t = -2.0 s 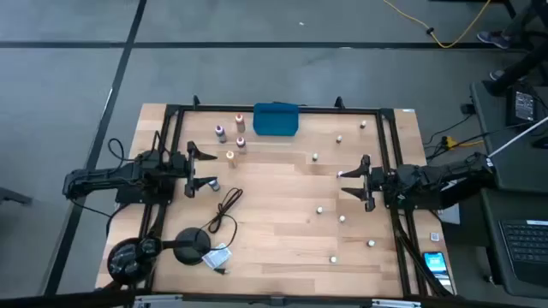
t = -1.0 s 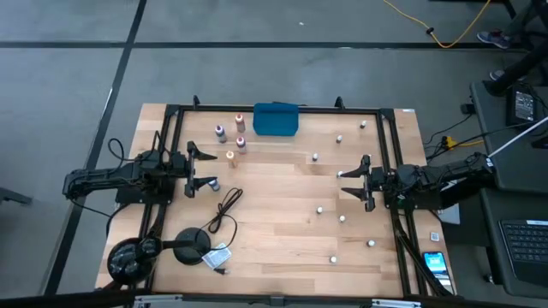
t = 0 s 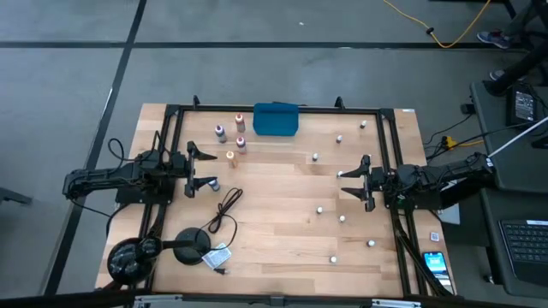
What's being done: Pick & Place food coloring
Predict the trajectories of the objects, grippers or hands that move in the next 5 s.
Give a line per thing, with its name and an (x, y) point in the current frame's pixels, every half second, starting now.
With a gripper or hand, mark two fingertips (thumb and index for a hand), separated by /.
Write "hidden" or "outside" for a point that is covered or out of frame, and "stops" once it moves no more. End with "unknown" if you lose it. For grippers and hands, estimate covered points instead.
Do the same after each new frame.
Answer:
robot's right gripper: (341, 188)/(340, 175) (341, 188)/(340, 176) (341, 188)/(340, 176) (341, 188)/(340, 175) (341, 188)/(340, 175) (341, 188)/(340, 176) (341, 188)/(340, 176) (341, 188)/(340, 175) (341, 187)/(341, 175) (348, 181)/(347, 169) (354, 153)/(356, 140)

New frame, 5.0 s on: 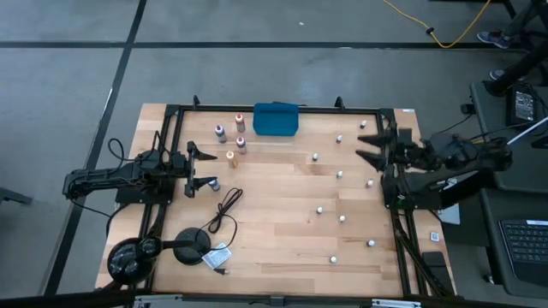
robot's right gripper: (354, 150)/(357, 137) (350, 111)/(360, 103) (331, 109)/(342, 105) (317, 124)/(328, 121) (313, 140)/(324, 135) (314, 150)/(324, 144) (311, 158)/(321, 153) (309, 161)/(319, 155) (313, 159)/(317, 157) (309, 150)/(312, 148) (307, 136)/(309, 133)

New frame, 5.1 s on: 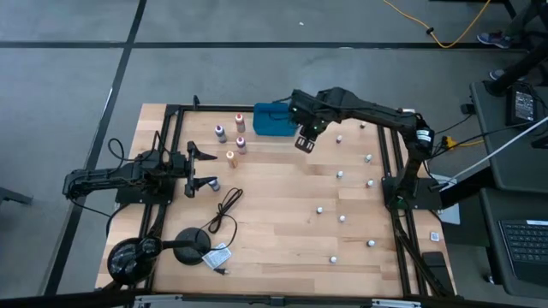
hand on the left: outside outside (281, 306)/(295, 304) (274, 302)/(290, 291) (267, 297)/(282, 287) (272, 289)/(287, 279) (272, 286)/(288, 277) (273, 285)/(288, 276) (274, 285)/(290, 276) (281, 290)/(297, 280) (295, 299)/(311, 292)
hand on the right: outside outside outside (297, 306)/(305, 292) (289, 305)/(296, 291) (297, 305)/(305, 289) (298, 305)/(306, 290) (298, 305)/(307, 288) (298, 305)/(309, 286) (306, 306)/(317, 288) outside
robot's right gripper: (306, 135)/(307, 131) (294, 124)/(296, 120) (283, 119)/(284, 115) (281, 118)/(282, 115) (275, 125)/(276, 121) (285, 125)/(286, 122) (286, 129)/(287, 126) (285, 128)/(287, 125) (285, 130)/(287, 123) (287, 122)/(290, 116) (300, 121)/(309, 110)

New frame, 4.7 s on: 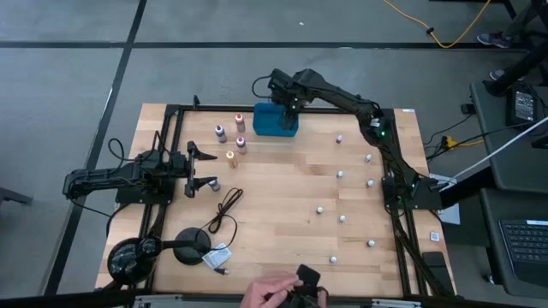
hand on the left: (285, 293)/(301, 283) (302, 302)/(318, 297) (309, 306)/(325, 305) outside (395, 306)/(412, 305) (406, 293)/(422, 294) (401, 285)/(416, 286) (395, 276)/(409, 277) (392, 272)/(406, 273) (391, 272)/(404, 271) (389, 273)/(402, 272)
hand on the right: (311, 306)/(322, 291) outside outside outside outside outside outside (363, 297)/(373, 294) (363, 296)/(373, 293) (364, 297)/(374, 295) (366, 302)/(374, 299)
robot's right gripper: (291, 119)/(295, 111) (302, 117)/(314, 107) (316, 114)/(328, 104) (342, 124)/(355, 116) (355, 124)/(371, 120) (357, 123)/(372, 123) (356, 122)/(370, 124) (355, 121)/(369, 124) (356, 121)/(369, 125) (358, 121)/(366, 124) (358, 122)/(361, 122)

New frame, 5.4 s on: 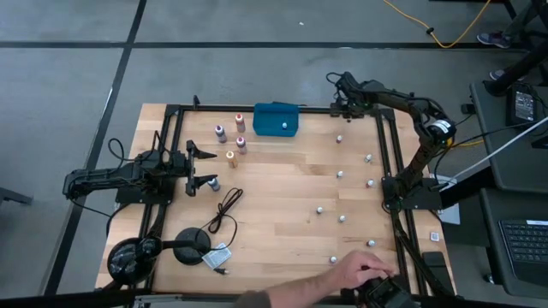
hand on the left: (384, 275)/(395, 273) (366, 283)/(379, 277) (359, 304)/(374, 297) (329, 304)/(346, 296) (302, 298)/(319, 290) (295, 293)/(311, 286) (289, 289)/(306, 283) (293, 291)/(308, 284) (295, 292)/(311, 285) (300, 294)/(312, 285) (304, 295)/(309, 283)
robot's right gripper: (349, 117)/(351, 117) (333, 111)/(335, 110) (320, 103)/(322, 102) (303, 105)/(305, 103) (295, 116)/(296, 113) (291, 120)/(293, 117) (289, 126)/(291, 123) (291, 130)/(292, 127) (290, 130)/(292, 127) (292, 128)/(296, 121) (289, 134)/(294, 122)

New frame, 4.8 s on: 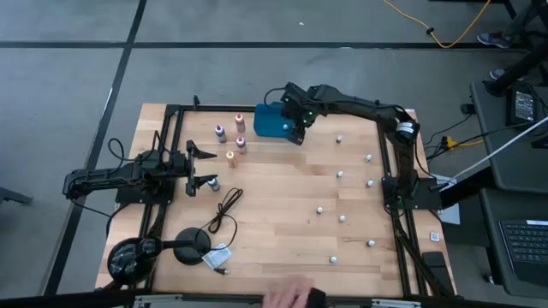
robot's right gripper: (293, 135)/(298, 124) (291, 131)/(296, 119) (322, 129)/(334, 123) (356, 147)/(370, 147) (366, 154)/(380, 155) (362, 155)/(375, 156) (361, 155)/(374, 156) (366, 159)/(373, 159) (366, 157)/(372, 158) (365, 156)/(371, 156) (361, 152)/(365, 151)

